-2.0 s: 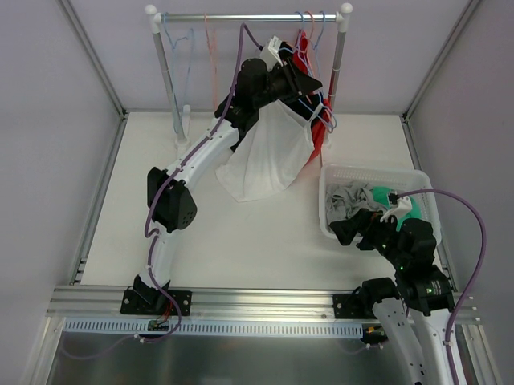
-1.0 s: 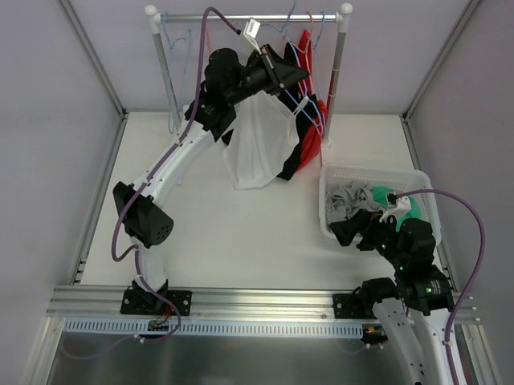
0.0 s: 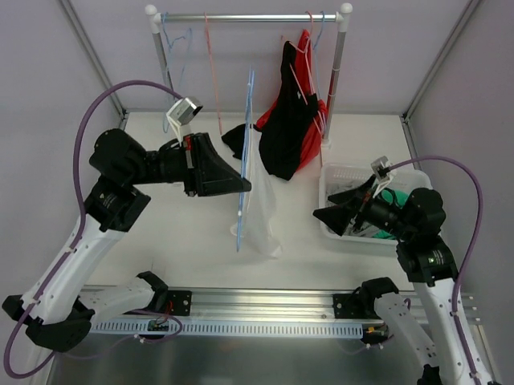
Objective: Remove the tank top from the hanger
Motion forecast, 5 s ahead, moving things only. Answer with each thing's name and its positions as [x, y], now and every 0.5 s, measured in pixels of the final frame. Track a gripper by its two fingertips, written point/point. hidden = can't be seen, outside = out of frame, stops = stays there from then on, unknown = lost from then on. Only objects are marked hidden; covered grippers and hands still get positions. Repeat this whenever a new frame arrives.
white tank top: [257, 201] [252, 229] [255, 229] [266, 208] [261, 225] [260, 237] [264, 242] [269, 246] stops
light blue wire hanger: [246, 159] [245, 200] [252, 205] [252, 211] [240, 185] [272, 100] [271, 113] [267, 129] [265, 109] [260, 75] [259, 68]
robot's left gripper: [251, 185]/[250, 186] [245, 229]/[244, 229] [254, 231]/[253, 232] [249, 239]/[248, 239] [244, 224]/[244, 225] [280, 156]/[280, 157] [270, 142]/[271, 143] [278, 161]/[278, 161] [275, 122]/[275, 122] [266, 75]/[267, 74] [267, 73]/[267, 72]
robot's right gripper: [314, 211]/[329, 197] [262, 184]/[272, 164] [260, 162]/[260, 162] [282, 126]/[282, 126] [280, 144]/[280, 144] [284, 200]/[284, 200] [292, 222]/[292, 222] [266, 236]/[285, 226] [272, 230]/[293, 221] [276, 229]/[297, 218] [277, 230]/[299, 219]

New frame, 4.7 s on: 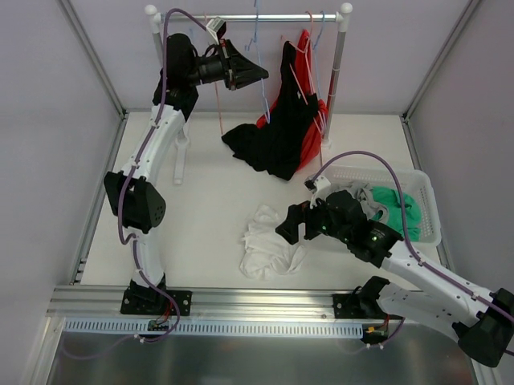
white tank top: [269, 247] [269, 247] [269, 247] [269, 247] [269, 247] [269, 247] [271, 248] [281, 237] [304, 190] [345, 192] [346, 205]
light blue wire hanger: [259, 63] [259, 70] [255, 74] [249, 76] [245, 79] [250, 74] [253, 74] stops
robot's left gripper: [267, 73]/[267, 72] [266, 80]/[266, 79] [261, 88]/[263, 76] [251, 91]/[258, 79] [234, 89]/[249, 83] [218, 86]/[241, 86] [153, 145]/[184, 144] [146, 207]/[177, 206] stops
robot's right gripper: [276, 229]/[298, 218] [278, 230]/[299, 219] [277, 231]/[298, 219] [276, 232]/[296, 220] [270, 238]/[289, 226] [267, 240]/[285, 227] [256, 249]/[276, 231] [268, 241]/[268, 241] [301, 186]/[302, 186] [353, 179]/[354, 179] [352, 201]/[353, 201]

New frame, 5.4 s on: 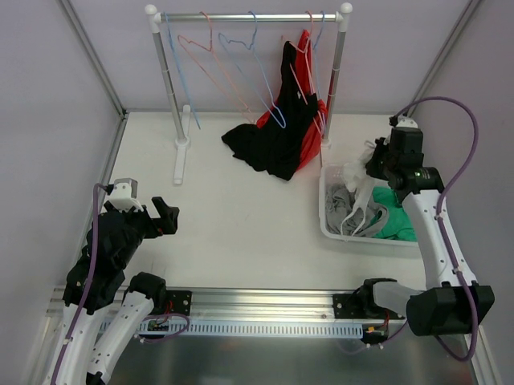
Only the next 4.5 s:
white tank top: [358, 180] [354, 186] [347, 208] stops
robot's left gripper: [147, 209]/[177, 208] [147, 209]/[177, 208] [147, 209]/[177, 208] [145, 209]/[175, 207] [132, 210]/[163, 200] stops
robot's right gripper: [371, 166]/[371, 166] [366, 174]/[366, 174] [348, 205]/[349, 206] [344, 191]/[366, 197] [357, 187]/[387, 190] [378, 221]/[414, 223] [375, 225]/[410, 227] stops

